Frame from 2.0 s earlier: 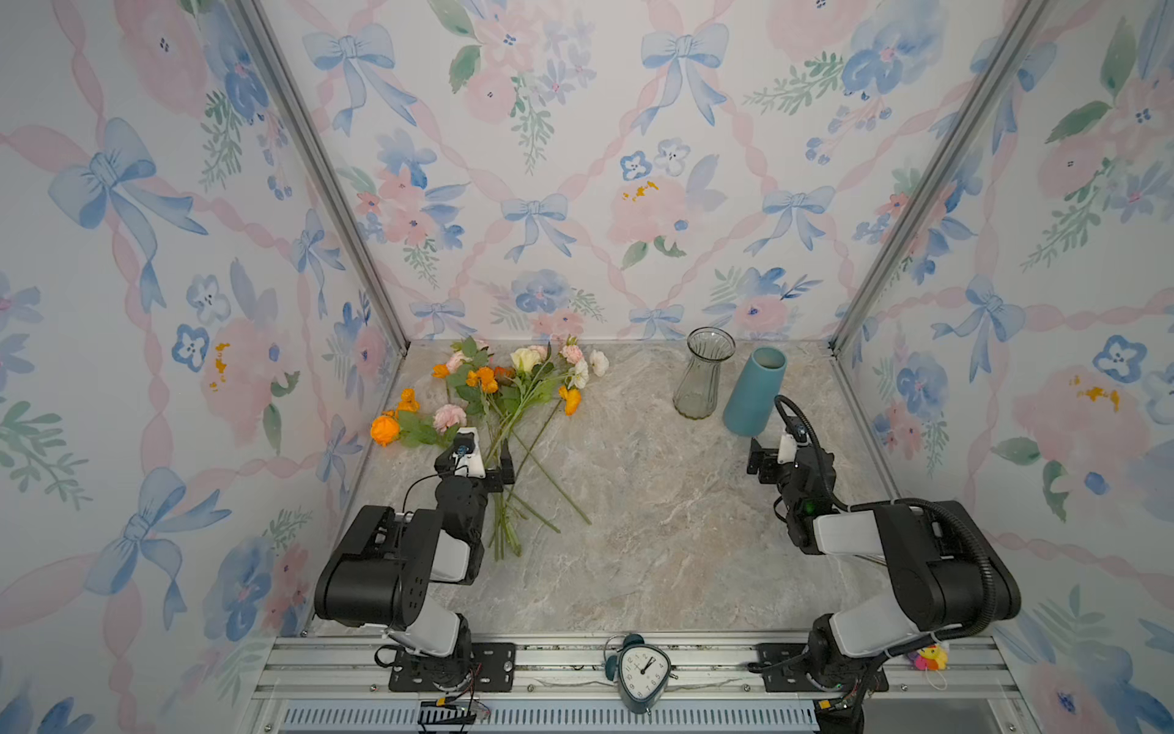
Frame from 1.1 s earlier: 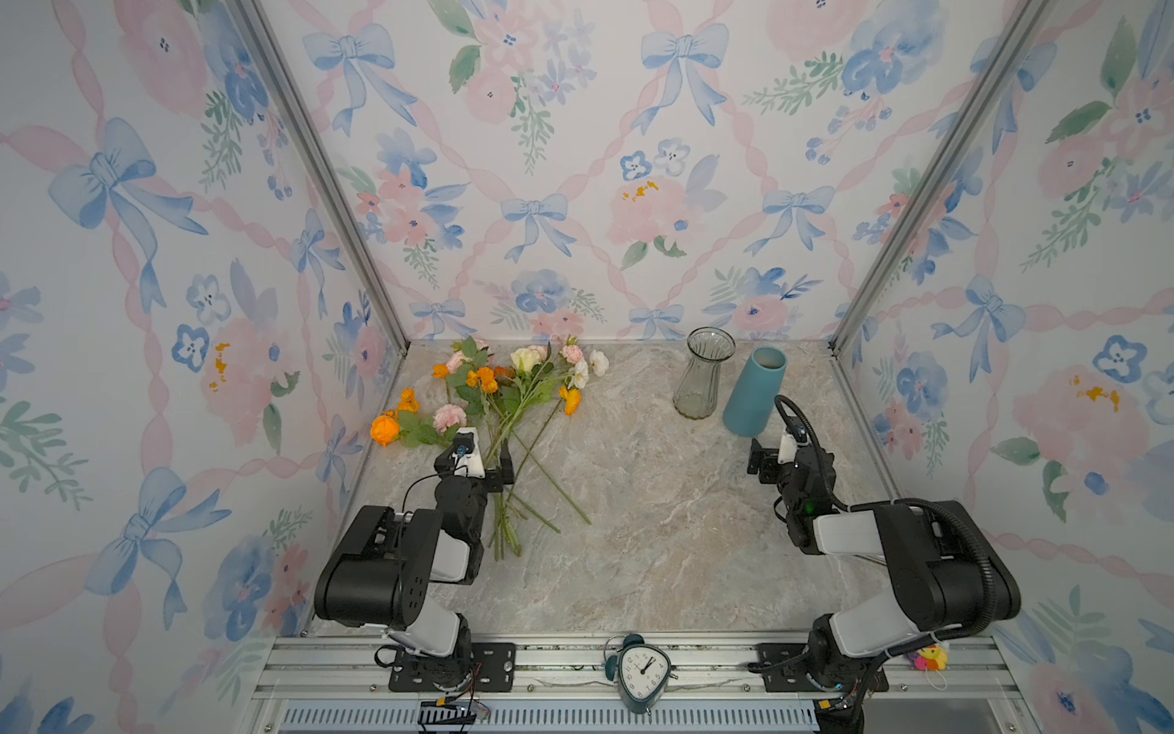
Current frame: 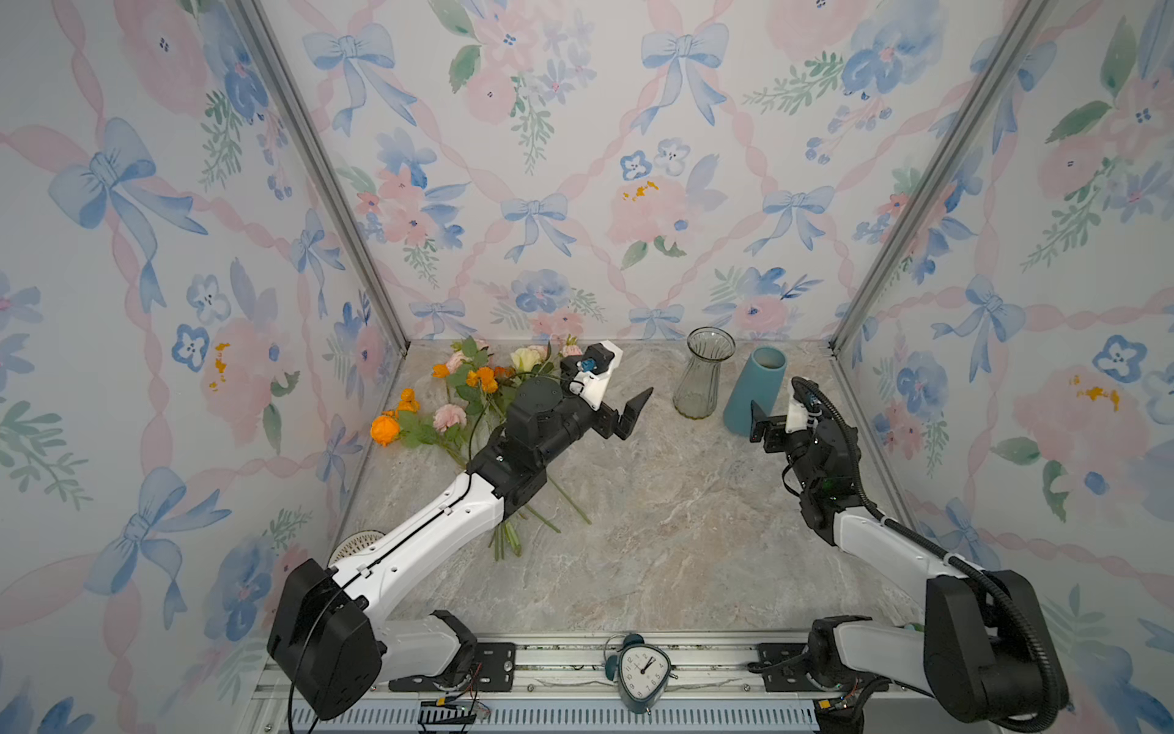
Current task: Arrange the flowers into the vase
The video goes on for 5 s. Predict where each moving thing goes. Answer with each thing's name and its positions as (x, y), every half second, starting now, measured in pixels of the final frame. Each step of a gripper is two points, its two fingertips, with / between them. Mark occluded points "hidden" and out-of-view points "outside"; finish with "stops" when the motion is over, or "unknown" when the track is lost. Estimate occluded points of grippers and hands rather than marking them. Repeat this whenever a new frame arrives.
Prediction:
blue ceramic vase: (754, 391) (754, 391) (754, 391) (756, 397) (742, 417) (698, 443) (653, 461) (634, 467) stops
robot's left gripper: (606, 357)/(651, 391) (622, 399)/(660, 440) (621, 399)/(659, 442) (620, 399)/(657, 441) (613, 396)/(653, 436) (576, 396)/(622, 424) (559, 450)/(603, 471) (547, 456)/(592, 473) (549, 455)/(594, 473) (496, 415)/(536, 419) (497, 431)/(509, 433)
robot's right gripper: (754, 404)/(802, 399) (745, 380)/(789, 373) (742, 372)/(785, 366) (743, 373)/(777, 366) (750, 401)/(787, 395) (688, 425)/(720, 407) (635, 454)/(662, 430) (614, 459)/(638, 432) (609, 459)/(639, 425) (635, 467)/(667, 431) (625, 499)/(660, 461)

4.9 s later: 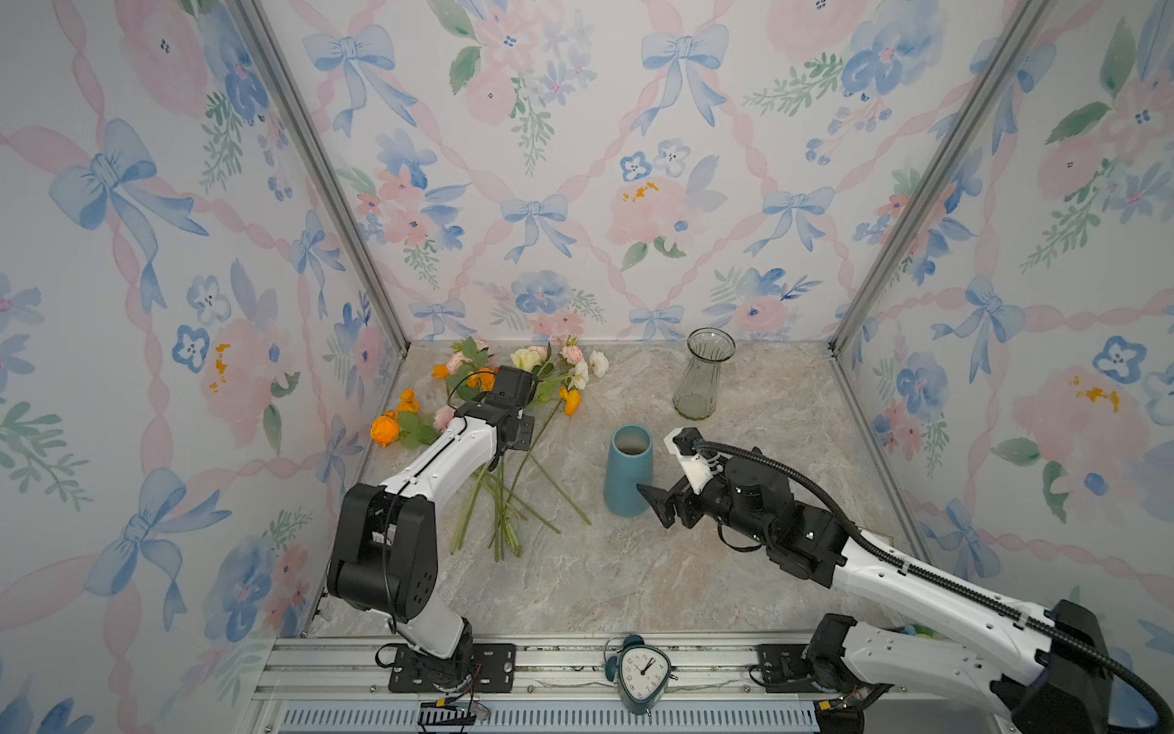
robot's right gripper: (638, 486)/(674, 452) (570, 541)/(600, 495) (570, 554)/(599, 507) stops

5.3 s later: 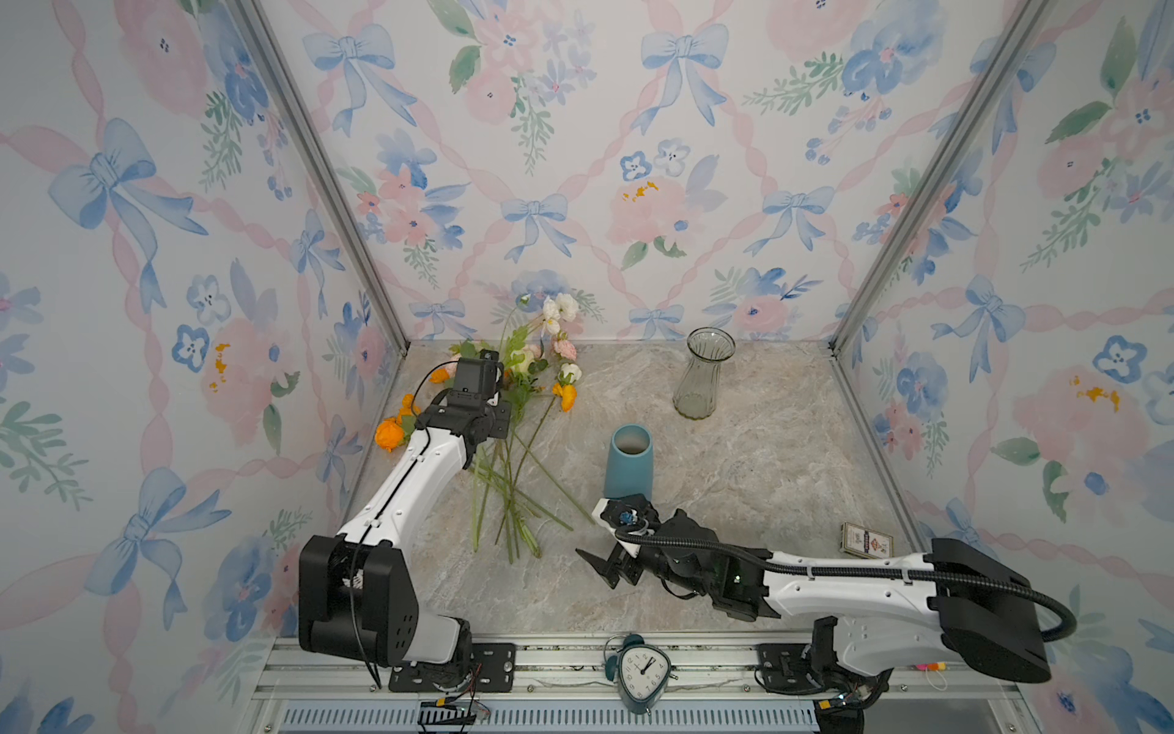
white poppy stem: (525, 382) (593, 250) (641, 201) (659, 230) (672, 272) (680, 312) (691, 334) (689, 333) (623, 322) (625, 321) (633, 321)
robot's left gripper: (486, 412)/(488, 412) (560, 342)/(563, 343) (599, 313)/(601, 313) (604, 315)/(606, 315) (618, 364)/(620, 364) (626, 397)/(628, 398) (633, 415)/(635, 417) (621, 420)/(635, 428) (537, 382)/(560, 385) (504, 453)/(517, 453) (504, 468)/(514, 468)
robot's right gripper: (578, 549)/(606, 501) (646, 493)/(687, 453) (664, 494)/(699, 458) (660, 501)/(692, 461) (655, 503)/(687, 463) (652, 505)/(684, 464) (651, 505)/(682, 464) (651, 505)/(682, 465) (632, 534)/(657, 485) (610, 560)/(630, 508) (611, 555)/(631, 503)

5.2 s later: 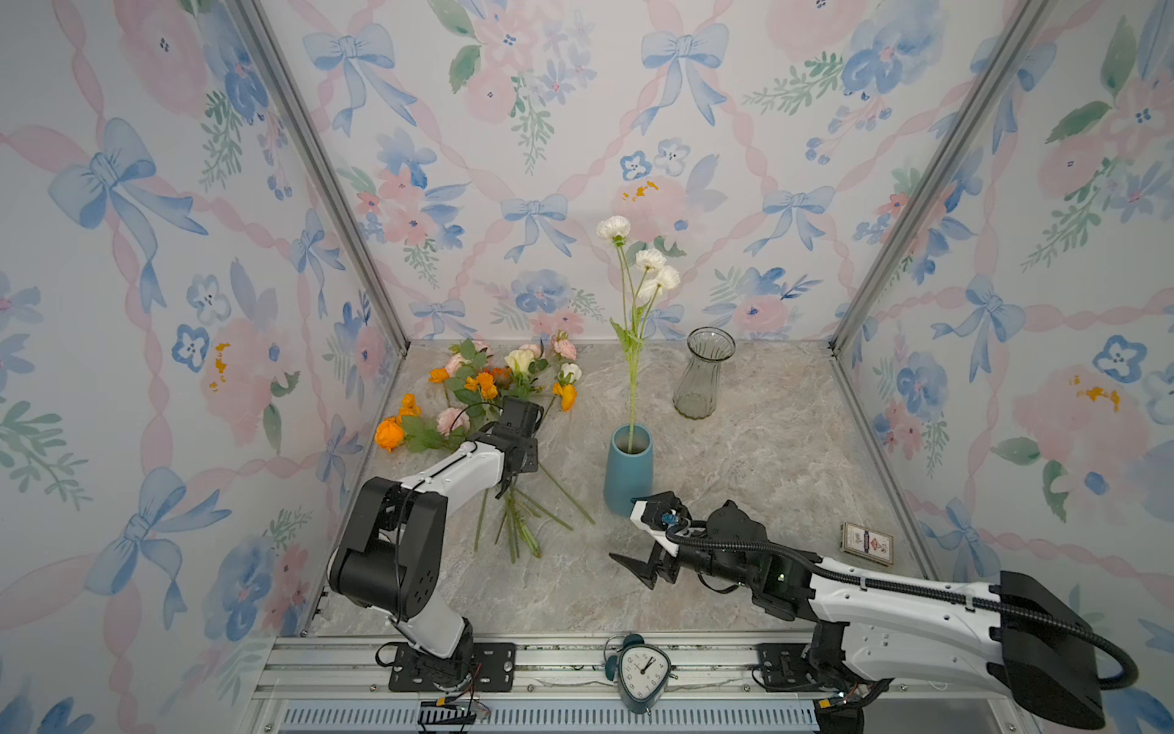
cream rose: (512, 424) (512, 424) (514, 421) (514, 393) (515, 310) (529, 252) (545, 263) (575, 296) (599, 330) (582, 351) (569, 369)
robot's left gripper: (508, 456)/(517, 455) (507, 449)/(515, 449) (511, 450)/(513, 450) (507, 428)/(509, 428) (526, 378)/(529, 378) (550, 335)/(553, 335) (576, 337)/(578, 338) (596, 362)/(598, 362) (610, 401)/(612, 401) (605, 415)/(614, 417) (595, 410)/(616, 415)
robot's right gripper: (611, 555)/(631, 503) (611, 555)/(631, 503) (611, 556)/(631, 503) (611, 556)/(631, 503) (636, 516)/(665, 471) stops

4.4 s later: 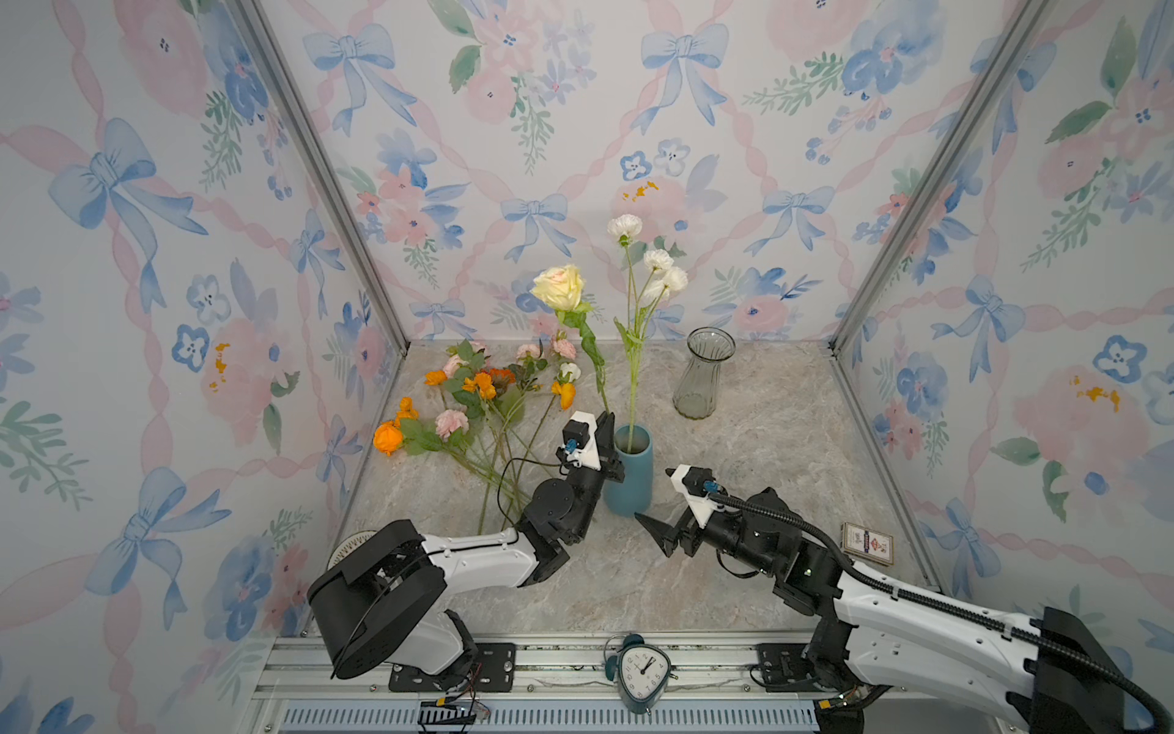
cream rose: (583, 349) (571, 367) stops
orange poppy stem: (510, 437) (510, 437) (510, 437) (510, 437) (510, 437) (510, 437) (510, 434) (497, 414) (462, 370) (444, 320) (536, 286)
robot's left gripper: (607, 413)/(614, 414) (596, 412)/(616, 417) (544, 400)/(565, 400) (491, 459)/(505, 453) (494, 468)/(504, 463) (501, 467)/(510, 462) (505, 466)/(510, 464) (496, 440)/(498, 439) (463, 406)/(465, 405) (421, 385)/(424, 384) (515, 357)/(517, 359)
robot's right gripper: (636, 513)/(667, 472) (636, 514)/(666, 473) (633, 522)/(661, 478) (611, 559)/(631, 507) (609, 558)/(629, 506) (609, 558)/(629, 506) (609, 558)/(629, 506) (610, 554)/(630, 503) (611, 548)/(633, 498) (612, 547)/(634, 496) (630, 539)/(653, 484)

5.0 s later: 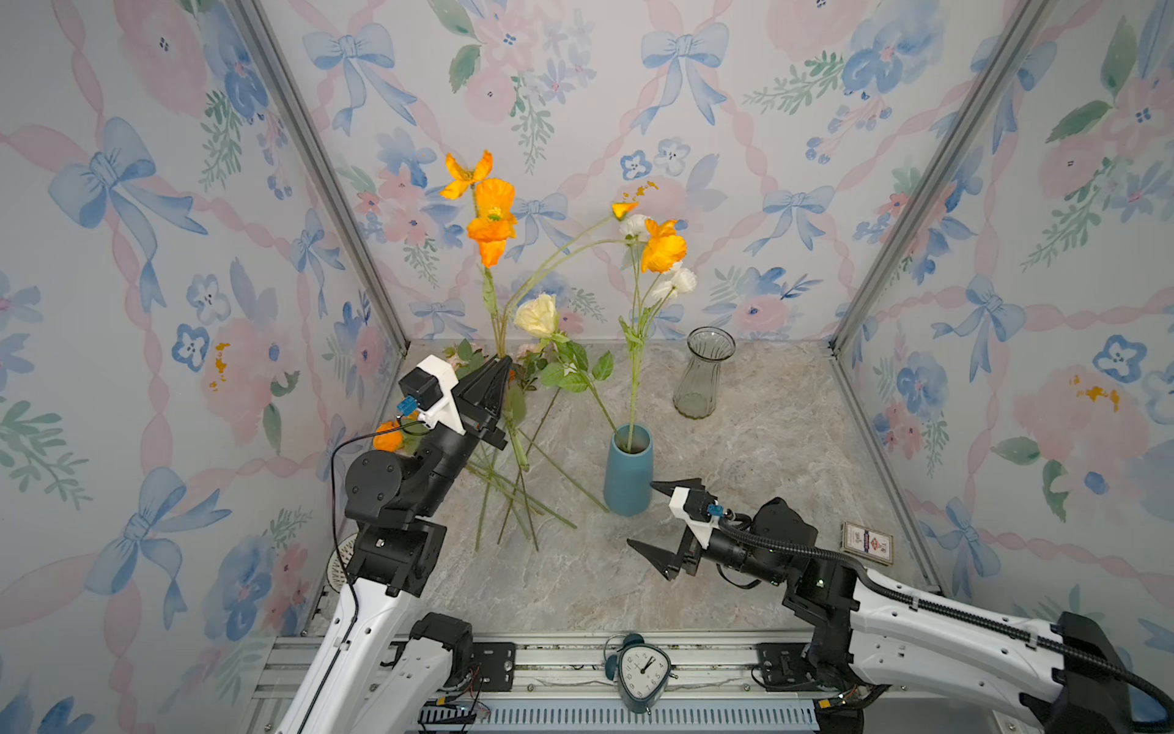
orange poppy stem: (532, 284) (589, 313) (646, 342) (675, 353) (724, 328) (741, 313) (699, 346) (675, 379) (662, 398) stops
robot's left gripper: (504, 357)/(507, 358) (602, 394)/(604, 397) (614, 411)/(615, 413) (614, 410)/(615, 415) (554, 391)/(590, 445) (540, 410)/(580, 450) (541, 411)/(580, 446) (544, 412)/(581, 447) (536, 408)/(575, 439) (521, 403)/(562, 429) (505, 401)/(549, 421)
robot's right gripper: (628, 539)/(651, 485) (631, 475)/(654, 426) (598, 451)/(611, 424) (595, 433)/(596, 431) (645, 393)/(647, 391) (659, 367)/(661, 366) (641, 392)/(644, 391) (621, 424)/(641, 412) (631, 441)/(674, 415) (638, 483)/(672, 450) (669, 530)/(700, 494)

